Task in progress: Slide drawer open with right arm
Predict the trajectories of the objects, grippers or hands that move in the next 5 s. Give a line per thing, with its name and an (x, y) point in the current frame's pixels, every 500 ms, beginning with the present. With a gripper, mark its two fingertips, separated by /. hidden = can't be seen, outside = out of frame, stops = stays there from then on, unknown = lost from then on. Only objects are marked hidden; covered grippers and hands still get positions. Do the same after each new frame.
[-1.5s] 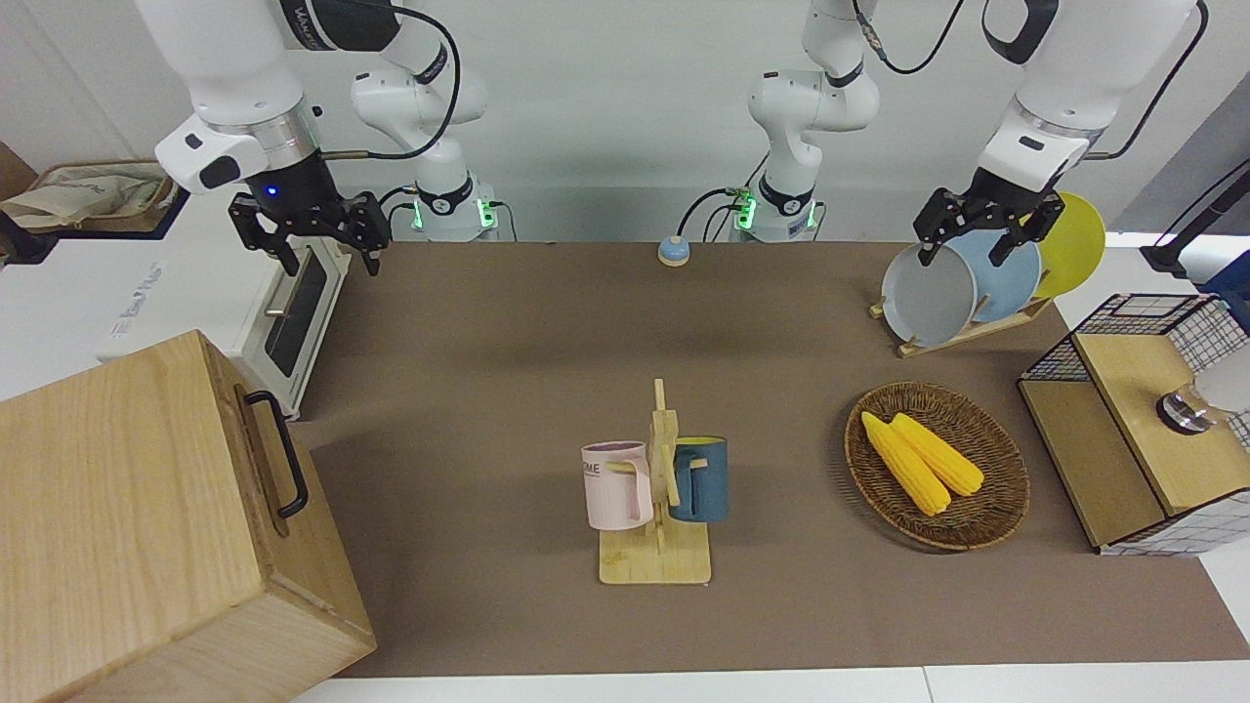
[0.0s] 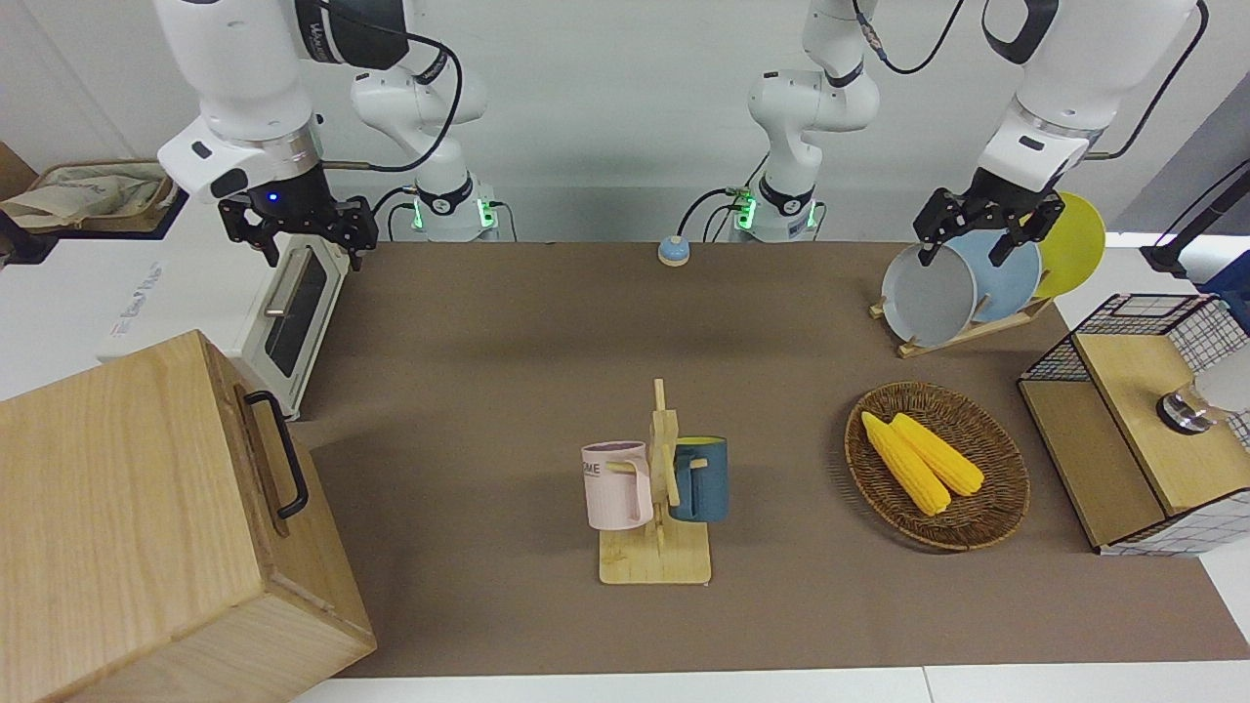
wooden drawer with black handle: (139, 529) (139, 529) (139, 529) (139, 529) (139, 529) (139, 529) (139, 529) (139, 529) (141, 528) (173, 513) (229, 488)
small green packet: hidden hidden hidden hidden hidden hidden hidden hidden hidden (226, 469) (264, 452)
left gripper: (273, 264)/(357, 268) (276, 285)/(356, 302) (278, 306)/(354, 336) (281, 336)/(347, 371) (284, 373)/(335, 407) (285, 405)/(322, 437) (273, 420)/(302, 446) (261, 435)/(283, 455) (263, 445)/(275, 458) (299, 433)/(307, 443) (358, 406)/(366, 416)

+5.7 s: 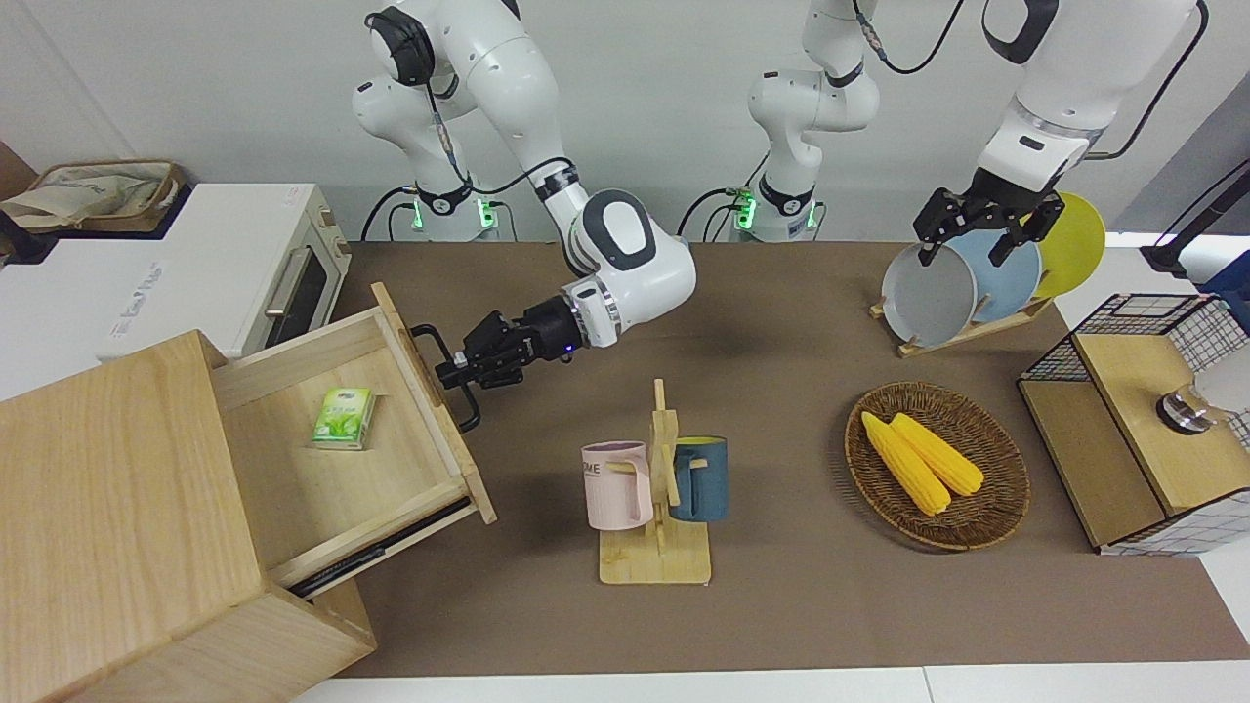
wooden drawer with black handle: (305, 453) (345, 435) stops
small green packet: (342, 418) (386, 398) stops
left gripper: (437, 371)/(445, 381) (478, 351)/(486, 363) (484, 350)/(491, 361) (487, 345)/(499, 368) (490, 338)/(509, 375) (500, 326)/(526, 368) (503, 300)/(539, 340) (480, 271)/(534, 304) (431, 260)/(501, 280) (374, 256)/(455, 265) (324, 273)/(405, 278)

